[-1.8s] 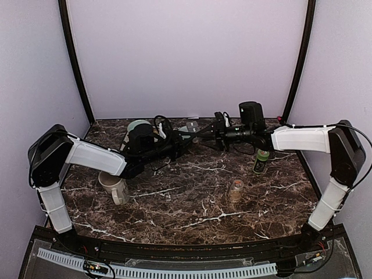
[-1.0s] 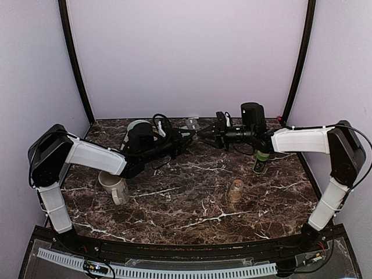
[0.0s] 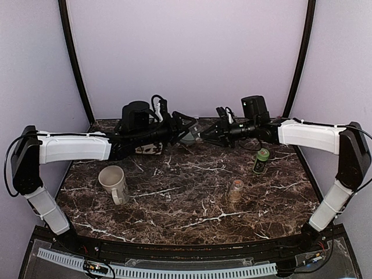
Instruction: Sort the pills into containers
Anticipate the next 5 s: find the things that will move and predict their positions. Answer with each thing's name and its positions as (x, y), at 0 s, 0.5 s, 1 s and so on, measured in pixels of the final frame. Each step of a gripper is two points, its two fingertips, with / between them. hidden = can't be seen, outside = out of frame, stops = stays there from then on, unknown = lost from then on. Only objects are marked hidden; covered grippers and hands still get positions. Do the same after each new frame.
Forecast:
robot's left gripper: (189, 131)/(195, 121) (191, 136)/(200, 128) (190, 136)/(201, 128) (192, 135)/(203, 128) (193, 134)/(203, 127) (194, 135)/(202, 128) (194, 137)/(203, 129) (195, 137)/(204, 129) (196, 137)/(205, 129) (197, 138)/(205, 130) (198, 141)/(206, 134)
robot's right gripper: (202, 136)/(204, 139) (204, 139)/(207, 142) (204, 135)/(206, 138) (204, 136)/(207, 138) (203, 137)/(206, 139) (203, 137)/(206, 139) (204, 138)/(208, 139) (204, 138)/(208, 139) (204, 138)/(208, 139) (204, 139)/(207, 140) (204, 143)/(207, 144)

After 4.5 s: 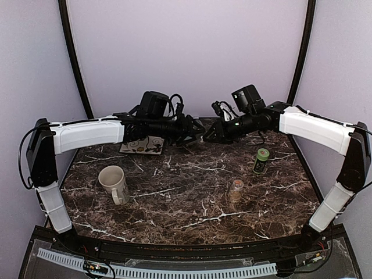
robot's left gripper: (197, 138)/(205, 131) (198, 141)/(206, 134) (197, 142)/(204, 136) (196, 139)/(203, 133) (196, 139)/(203, 132) (198, 138)/(205, 130) (197, 139)/(206, 128) (193, 139)/(204, 129) (195, 134)/(205, 123) (196, 136)/(205, 124) (199, 136)/(208, 124)
robot's right gripper: (204, 140)/(207, 140) (204, 143)/(207, 144) (204, 144)/(208, 144) (204, 142)/(208, 141) (204, 141)/(209, 140) (215, 142)/(219, 141) (212, 143)/(216, 143) (207, 141)/(211, 141) (206, 140)/(210, 140) stops

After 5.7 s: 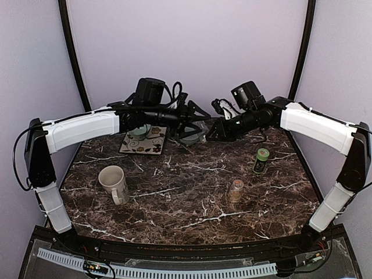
clear plastic pill organizer: (200, 133) (198, 137) (195, 142) (190, 147) (185, 158) (185, 171) (188, 177) (191, 176) stops
robot's left gripper: (201, 130)/(209, 117) (202, 129)/(211, 117) (204, 129)/(212, 117) (200, 134)/(210, 124) (175, 145)/(186, 136) (170, 142)/(181, 133) (168, 148)/(179, 139) (168, 148)/(179, 139) (165, 142)/(175, 133) (152, 129)/(166, 125) (156, 136)/(171, 138)
robot's right gripper: (207, 138)/(211, 139) (205, 142)/(208, 142) (201, 146)/(205, 146) (196, 151)/(199, 152) (191, 165)/(194, 166) (194, 178)/(197, 180) (196, 181)/(199, 183) (197, 178)/(203, 182) (204, 166)/(214, 167) (215, 134)/(238, 129) (233, 121)/(250, 123)

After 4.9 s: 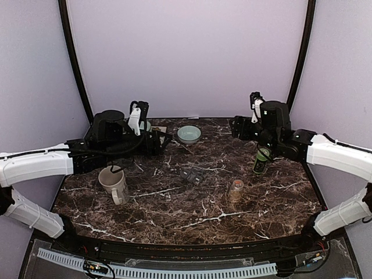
clear pill bottle: (235, 191) (235, 191) (235, 191) (235, 191) (235, 191) (235, 191) (235, 191) (235, 191) (235, 191) (232, 188) (205, 163)
robot's left gripper: (155, 135)/(171, 137) (157, 139)/(173, 144) (157, 148)/(173, 153) (158, 153)/(174, 158) (158, 153)/(174, 158) (158, 153)/(174, 158) (158, 153)/(174, 158) (158, 153)/(174, 158) (159, 154)/(175, 160) (159, 156)/(176, 161) (162, 148)/(175, 147)
robot's right gripper: (230, 121)/(249, 122) (234, 129)/(250, 131) (233, 171)/(249, 170) (230, 182)/(246, 181) (229, 183)/(244, 182) (231, 184)/(244, 183) (230, 185)/(243, 184) (231, 186)/(242, 185) (231, 187)/(242, 185) (230, 185)/(240, 184) (208, 155)/(216, 157)

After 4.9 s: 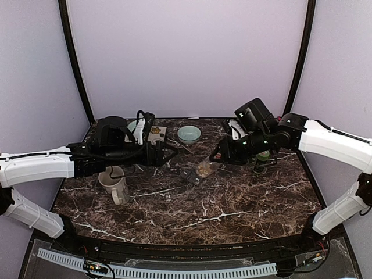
clear pill bottle: (208, 166) (184, 141) (173, 133) (168, 131) (169, 132) (173, 133) (178, 133) (181, 129) (181, 128) (179, 127) (178, 128)
robot's left gripper: (162, 150)/(177, 151) (167, 145)/(173, 137) (168, 141)/(170, 132) (170, 139)/(169, 130) (169, 137)/(167, 129) (174, 139)/(170, 131) (182, 139)/(177, 129) (183, 136)/(178, 126) (182, 133)/(178, 127) (180, 130)/(178, 128) (178, 129)/(175, 129)
robot's right gripper: (211, 159)/(220, 160) (191, 132)/(197, 136) (181, 125)/(186, 131) (179, 124)/(183, 131) (178, 124)/(181, 131) (183, 129)/(187, 133) (192, 135)/(195, 130) (195, 143)/(203, 130) (201, 143)/(210, 136) (196, 132)/(203, 142) (190, 120)/(196, 136)

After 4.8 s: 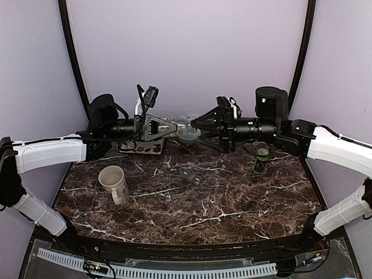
clear pill bottle: (178, 127) (177, 129) (178, 126) (180, 125) (182, 122) (183, 120) (183, 120) (183, 119) (185, 121) (187, 123) (187, 119)
robot's left gripper: (178, 129)/(176, 128) (178, 132)/(175, 132) (179, 129)/(176, 126) (184, 130)/(179, 122) (185, 129)/(180, 120) (187, 127)/(181, 119) (185, 123)/(181, 119) (187, 127)/(183, 126) (187, 128)/(185, 128) (188, 125)/(186, 126) (190, 123)/(186, 119)
robot's right gripper: (192, 124)/(198, 139) (188, 123)/(191, 131) (189, 121)/(192, 126) (195, 123)/(199, 120) (194, 123)/(198, 120) (191, 126)/(196, 124) (196, 122)/(204, 129) (201, 113)/(208, 129) (201, 114)/(206, 129) (198, 119)/(202, 127) (199, 118)/(203, 121)

